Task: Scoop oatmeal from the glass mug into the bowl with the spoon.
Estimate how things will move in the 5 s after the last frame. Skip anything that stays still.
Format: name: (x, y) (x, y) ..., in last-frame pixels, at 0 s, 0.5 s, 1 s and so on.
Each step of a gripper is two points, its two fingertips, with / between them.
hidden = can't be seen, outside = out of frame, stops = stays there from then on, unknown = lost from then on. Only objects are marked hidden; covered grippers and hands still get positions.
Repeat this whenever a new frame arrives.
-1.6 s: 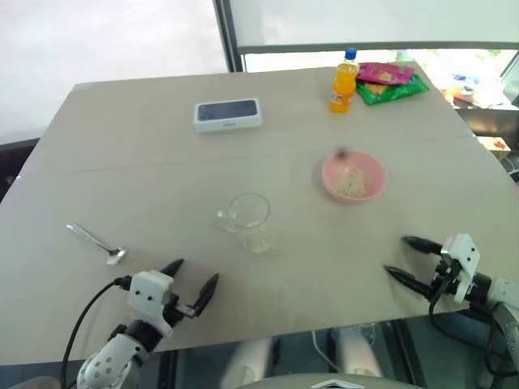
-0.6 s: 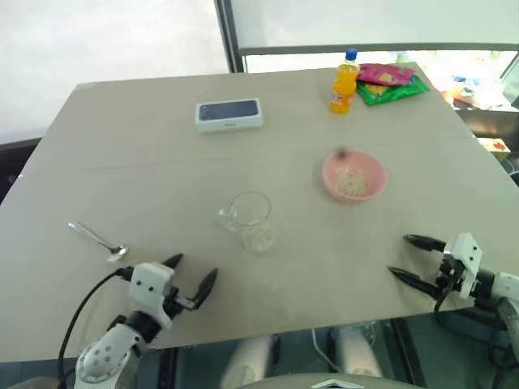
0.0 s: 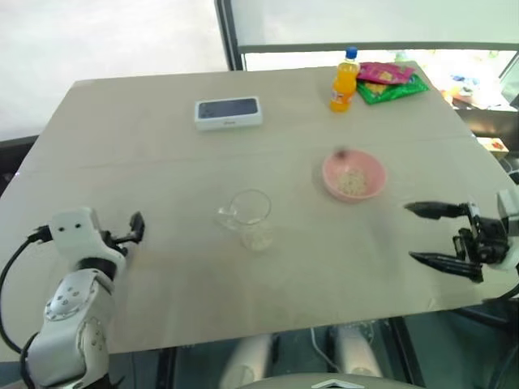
metal spoon: hidden hidden (97, 243) (92, 215) (114, 177) (234, 123) (273, 141) (273, 142) (273, 141) (273, 139) (270, 128)
clear glass mug: (249, 222) (249, 222) (249, 222) (249, 220) (248, 219) (244, 220) (240, 222) stops
left gripper: (86, 216)/(139, 211) (83, 227)/(128, 220) (89, 241)/(105, 231) (86, 214)/(96, 208) (109, 174)/(114, 172) (231, 114)/(238, 118) (270, 136)/(275, 142) (273, 137)/(278, 142) (274, 137)/(278, 142) (275, 138)/(279, 142) (270, 127)/(274, 131)
right gripper: (404, 206)/(409, 253) (400, 203)/(403, 250) (397, 201)/(397, 246) (398, 191)/(394, 234) (399, 166)/(387, 202) (376, 99)/(349, 108) (300, 97)/(281, 99) (285, 92)/(274, 93) (289, 88)/(281, 90) (286, 88)/(278, 90) (270, 89)/(259, 91)

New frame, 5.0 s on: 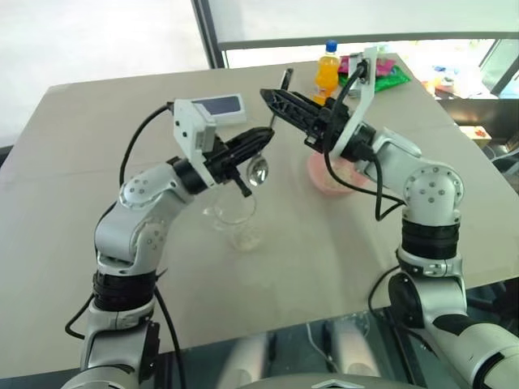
metal spoon: (270, 128) (270, 129) (269, 129) (270, 129) (270, 130) (276, 128) (298, 127) (327, 125) (328, 127) (328, 129) (328, 131)
left gripper: (270, 127)/(274, 131) (270, 129)/(275, 133) (270, 129)/(274, 133) (270, 129)/(274, 133) (271, 129)/(275, 133) (265, 122)/(272, 128) (228, 111)/(243, 124) (170, 160)/(187, 170) (185, 183)/(200, 193) (200, 205)/(214, 215) (210, 206)/(223, 216)
right gripper: (270, 89)/(259, 91) (273, 83)/(265, 85) (275, 79)/(271, 80) (278, 81)/(274, 83) (281, 83)/(277, 85) (290, 85)/(286, 87) (313, 86)/(309, 88) (345, 87)/(341, 89) (345, 90)/(341, 93) (345, 94)/(341, 97) (344, 96)/(340, 99)

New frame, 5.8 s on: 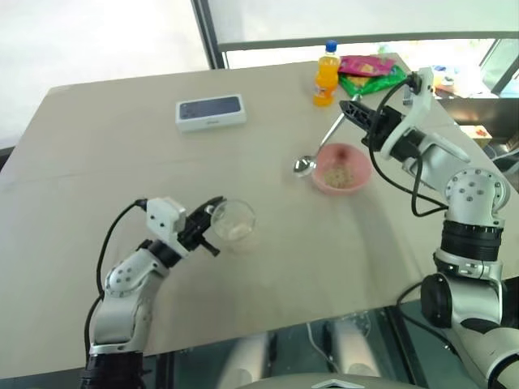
metal spoon: (328, 136) (306, 112) (289, 135) (293, 149) (315, 133) (329, 125) (343, 116) (374, 124) (368, 121) (352, 67) (330, 81)
clear glass mug: (233, 224) (256, 184) (272, 167) (280, 168) (284, 166) (289, 166) stops
left gripper: (222, 197)/(226, 201) (239, 161)/(243, 165) (257, 144)/(261, 148) (265, 143)/(269, 147) (271, 143)/(275, 147) (275, 143)/(279, 148) (276, 144)/(280, 148) (275, 144)/(279, 148) stops
right gripper: (343, 100)/(339, 103) (321, 69)/(317, 71) (296, 97)/(291, 101) (303, 117)/(298, 121) (338, 98)/(334, 101) (358, 92)/(354, 96) (378, 86)/(374, 90) (409, 97)/(404, 101) (383, 86)/(379, 90) (377, 18)/(372, 21) (360, 20)/(353, 23)

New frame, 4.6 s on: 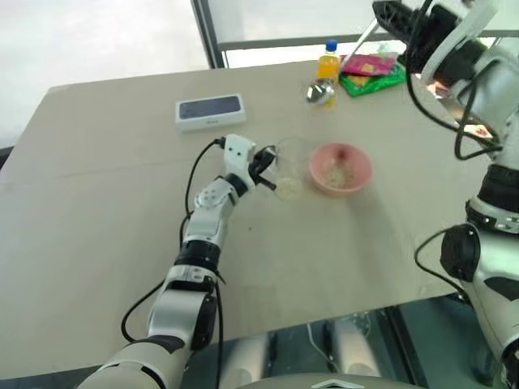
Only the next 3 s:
metal spoon: (349, 54) (327, 88) (311, 125) (295, 161) (300, 164) (303, 164) (305, 165)
left gripper: (272, 146)/(277, 151) (271, 145)/(278, 152) (270, 145)/(281, 153) (268, 144)/(283, 155) (249, 171)/(274, 186) (229, 206)/(257, 222) (209, 241)/(241, 259)
right gripper: (378, 2)/(372, 5) (358, 24)/(351, 28) (348, 48)/(338, 51) (338, 71)/(325, 75) (357, 112)/(341, 120) (381, 164)/(362, 177) (405, 215)/(382, 234)

